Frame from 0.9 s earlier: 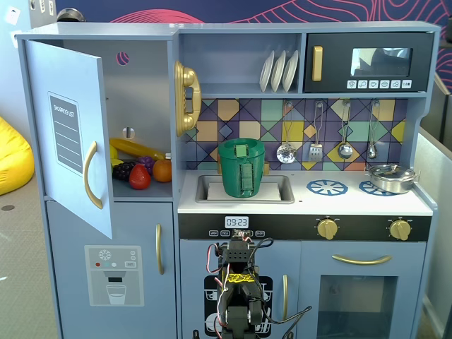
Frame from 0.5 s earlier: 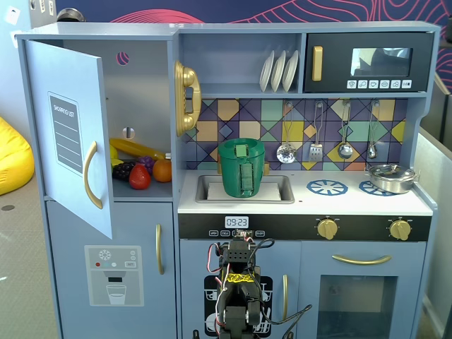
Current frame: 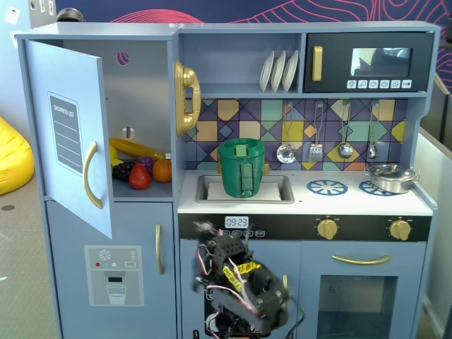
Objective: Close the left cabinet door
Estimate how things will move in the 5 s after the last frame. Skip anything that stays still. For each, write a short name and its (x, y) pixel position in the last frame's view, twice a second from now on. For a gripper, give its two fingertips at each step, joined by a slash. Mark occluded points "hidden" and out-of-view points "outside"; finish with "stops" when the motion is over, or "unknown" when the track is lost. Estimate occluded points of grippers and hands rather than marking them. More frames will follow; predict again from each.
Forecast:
blue cabinet door with shopping list: (70, 133) (70, 133) (70, 133) (70, 133) (71, 132) (86, 127) (99, 121) stops
black robot gripper: (192, 288)/(197, 280) (106, 273)/(113, 265) (64, 264)/(66, 255) (41, 252)/(44, 243) (49, 243)/(53, 234) (80, 221)/(86, 212) (121, 197)/(129, 189) (148, 194)/(157, 188) (202, 230)/(209, 226) (227, 255)/(234, 254) (234, 274)/(240, 274)

